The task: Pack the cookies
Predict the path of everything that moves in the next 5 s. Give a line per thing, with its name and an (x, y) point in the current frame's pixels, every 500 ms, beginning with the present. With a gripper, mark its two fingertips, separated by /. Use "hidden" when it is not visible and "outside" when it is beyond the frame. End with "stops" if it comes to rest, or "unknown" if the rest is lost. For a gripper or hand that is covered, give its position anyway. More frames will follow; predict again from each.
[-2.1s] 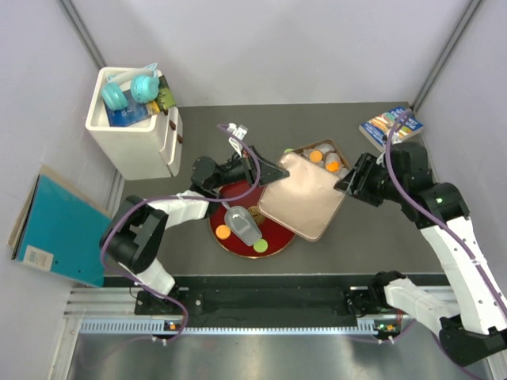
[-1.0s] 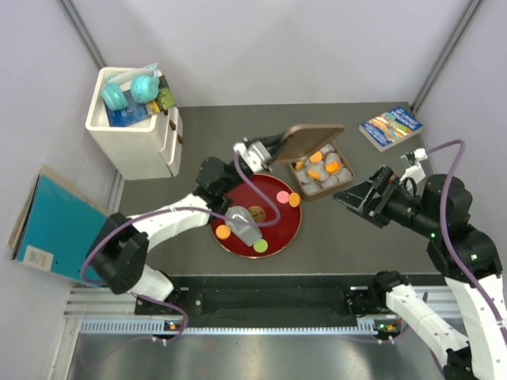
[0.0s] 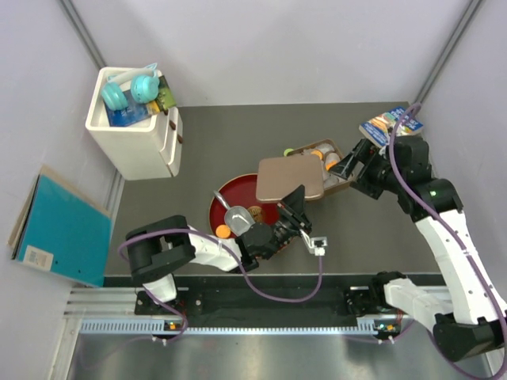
rose-gold tin lid: (290, 179) (290, 184) (288, 184) (288, 186) (290, 170) (295, 154) (331, 149) (326, 142) (315, 134) (308, 136) (307, 147)
square tin of cookies: (319, 169) (319, 169) (319, 169) (319, 169) (319, 169) (319, 169) (319, 169) (319, 169) (318, 168) (307, 162) (299, 157)
round green cookie: (289, 153) (289, 153) (289, 153) (289, 153) hidden hidden (289, 153) (289, 153) (288, 152) (281, 146) (276, 141)
robot's left gripper: (304, 187)/(304, 188) (306, 195)/(306, 196) (304, 195)/(304, 196) (304, 190)/(304, 196) (280, 165)/(289, 179) (247, 161)/(264, 173) (205, 165)/(234, 167) (195, 168)/(223, 164) (199, 170)/(226, 167) (202, 172)/(228, 170) (205, 173)/(231, 172)
robot's right gripper: (331, 169)/(351, 182) (314, 170)/(329, 181) (312, 175)/(316, 178) (311, 174)/(314, 176) (318, 160)/(320, 161) (324, 146)/(326, 148) (335, 140)/(336, 142) (331, 125)/(332, 126) (327, 125)/(327, 126) (323, 136)/(323, 137) (325, 148)/(325, 149)

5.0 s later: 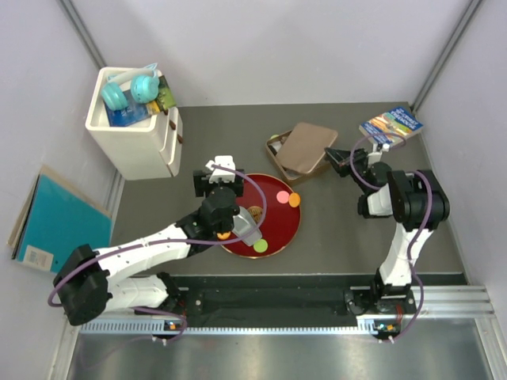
robot's left gripper: (205, 173)/(231, 172) (208, 174)/(233, 174) (209, 175)/(234, 175) (209, 176)/(234, 176) (211, 178)/(236, 178) (212, 178)/(237, 179) (230, 167)/(248, 167) (237, 153)/(264, 151) (239, 157)/(262, 152) stops
robot's right gripper: (326, 149)/(326, 149) (329, 150)/(328, 151) (327, 159)/(328, 163) (327, 165)/(329, 170) (322, 161)/(323, 164) (315, 160)/(317, 163) (345, 104)/(345, 104) (353, 137)/(354, 138) (345, 140)/(347, 141) (328, 149)/(330, 150) (325, 151)/(327, 152)

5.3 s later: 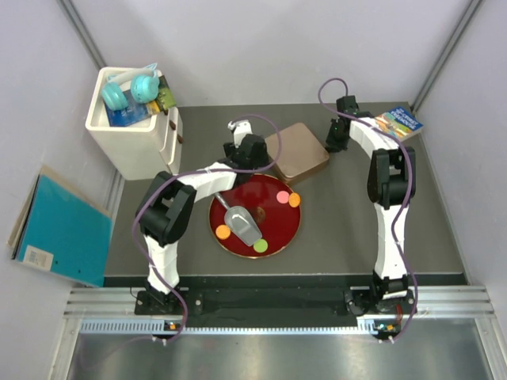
rose-gold tin lid: (296, 150) (296, 150) (295, 150) (295, 150) (294, 150) (294, 150) (294, 150) (299, 155) (323, 183) (341, 205) (341, 205)
robot's left gripper: (239, 160)/(261, 156) (228, 151)/(249, 144) (224, 150)/(246, 142) (226, 150)/(247, 142) (228, 151)/(249, 144) (241, 126)/(258, 121) (271, 128)/(271, 128) (270, 135)/(270, 135) (264, 141)/(265, 140) (245, 129)/(258, 125) (258, 135)/(280, 131)
robot's right gripper: (325, 151)/(327, 152) (333, 144)/(335, 145) (325, 153)/(327, 154) (324, 156)/(326, 157) (326, 153)/(327, 153) (350, 136)/(353, 137) (342, 127)/(343, 128) (338, 131)/(340, 132) (338, 132)/(339, 133) (342, 150)/(345, 153) (350, 165)/(358, 172)

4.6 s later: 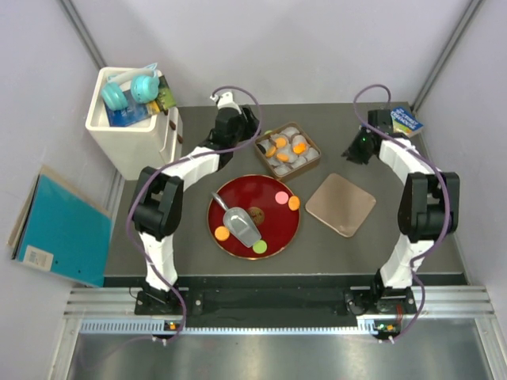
rose-gold tin lid: (341, 205) (341, 205) (341, 205) (341, 205) (339, 203) (336, 198) (335, 199) (331, 194) (322, 191) stops
robot's left gripper: (245, 127)/(259, 123) (263, 138)/(284, 135) (289, 164)/(311, 168) (297, 186)/(319, 191) (304, 191)/(324, 197) (307, 192)/(314, 194) (308, 191)/(312, 192) (306, 187)/(311, 188) (325, 185)/(330, 186) (325, 201)/(332, 203) (315, 185)/(331, 190)
robot's right gripper: (342, 155)/(346, 158) (350, 169)/(360, 178) (350, 200)/(361, 212) (356, 213)/(366, 225) (354, 214)/(363, 226) (350, 211)/(355, 216) (348, 212)/(353, 218) (348, 202)/(352, 207) (341, 184)/(345, 190) (338, 182)/(341, 187) (346, 182)/(353, 189)

